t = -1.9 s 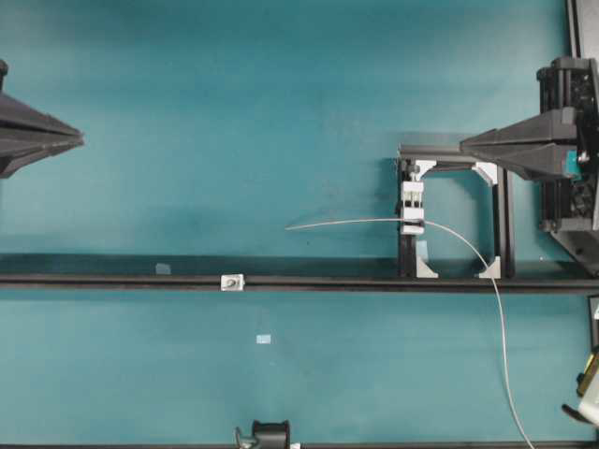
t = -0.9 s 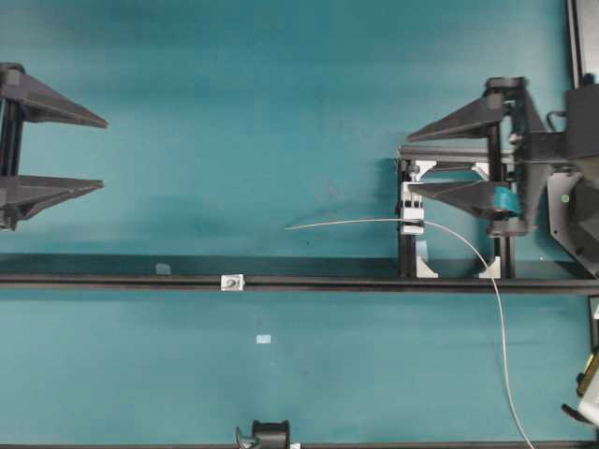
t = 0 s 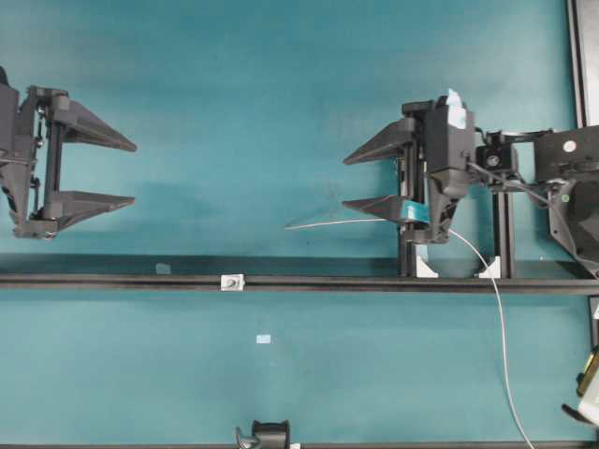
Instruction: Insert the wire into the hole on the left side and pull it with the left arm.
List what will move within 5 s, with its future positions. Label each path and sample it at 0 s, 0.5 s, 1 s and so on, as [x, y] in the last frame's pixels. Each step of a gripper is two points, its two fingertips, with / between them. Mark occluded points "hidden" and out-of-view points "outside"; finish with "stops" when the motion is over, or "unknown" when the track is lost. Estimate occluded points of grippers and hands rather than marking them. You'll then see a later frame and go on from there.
thin white wire: [473, 250] [473, 250] [473, 250] [473, 250] [473, 250] [473, 249] [473, 249] [454, 254] [437, 260] [444, 263] [442, 281]
robot's left gripper: [137, 150]/[134, 206] [143, 155]/[140, 211] [149, 157]/[146, 212] [149, 157]/[146, 212] [149, 157]/[147, 211] [149, 157]/[146, 212] [149, 158]/[146, 212] [149, 157]/[146, 211] [149, 156]/[147, 211] [166, 174]/[161, 228] [168, 208]/[157, 263]
robot's right gripper: [351, 208]/[354, 160] [348, 226]/[351, 180] [340, 230]/[344, 185] [336, 233]/[341, 189] [332, 234]/[336, 191] [331, 226]/[334, 197] [334, 214]/[334, 213] [330, 209]/[330, 208] [345, 202]/[345, 200] [354, 202]/[354, 201] [356, 229]/[356, 228]

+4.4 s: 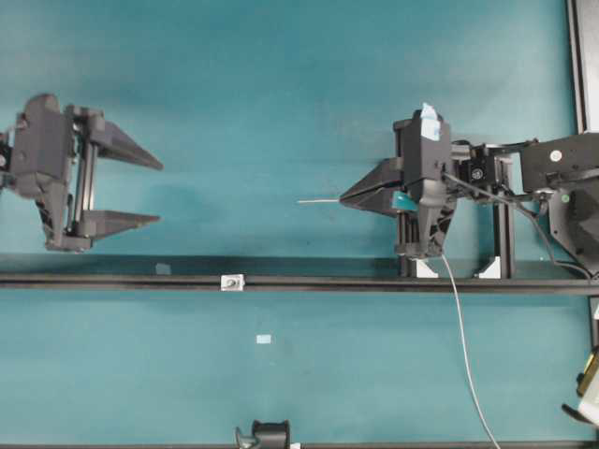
thin white wire: [445, 260] [443, 277] [441, 294] [433, 309] [420, 315] [419, 315] [415, 315] [408, 318] [403, 320] [402, 322] [394, 325]
robot's left gripper: [161, 167]/[157, 222] [168, 196]/[159, 251] [176, 242]/[161, 295] [189, 249]/[176, 300] [194, 251]/[181, 301] [200, 253]/[187, 303] stops
robot's right gripper: [351, 202]/[351, 201] [356, 224]/[356, 222] [349, 255]/[349, 253] [341, 280]/[341, 279] [322, 285]/[322, 283] [321, 282]/[321, 281] [320, 281]/[320, 280] [316, 281]/[316, 280] [311, 285]/[311, 284] [308, 288]/[308, 286] [302, 289]/[302, 288]

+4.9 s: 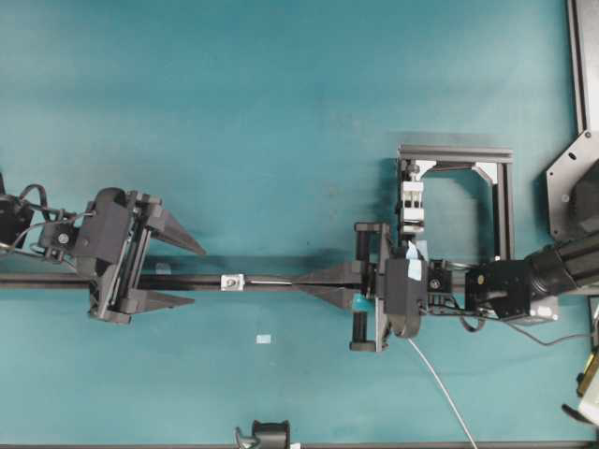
thin white wire: [395, 325] [387, 326] [380, 327] [372, 327] [363, 326] [357, 325] [353, 325] stops
robot's left gripper: [203, 253]/[190, 303] [204, 253]/[192, 303] [205, 253]/[193, 303] [205, 253]/[193, 304] [206, 253]/[193, 304] [206, 253]/[194, 303] [206, 254]/[194, 303] [209, 254]/[197, 304] [217, 258]/[205, 307] [212, 282]/[212, 283] [212, 285]/[212, 285]
robot's right gripper: [302, 289]/[302, 288] [298, 290]/[298, 288] [291, 290]/[291, 288] [283, 289]/[283, 287] [271, 288]/[272, 287] [264, 287]/[264, 286] [256, 282]/[257, 280] stops

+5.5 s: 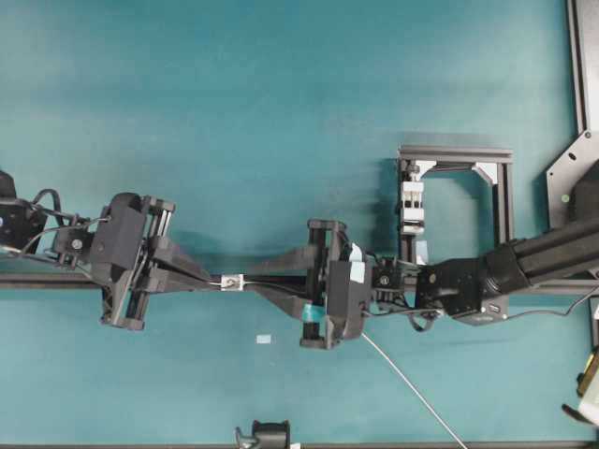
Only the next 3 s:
thin white wire: [349, 323] [350, 321] [339, 323] [334, 325] [338, 328] stops
robot's left gripper: [210, 285]/[210, 285] [210, 285]/[210, 285] [186, 284]/[186, 284] [138, 274]/[138, 274] [103, 268]/[103, 268] [95, 265]/[95, 265] [101, 247]/[89, 285]
robot's right gripper: [254, 296]/[257, 267] [252, 309]/[259, 253] stops

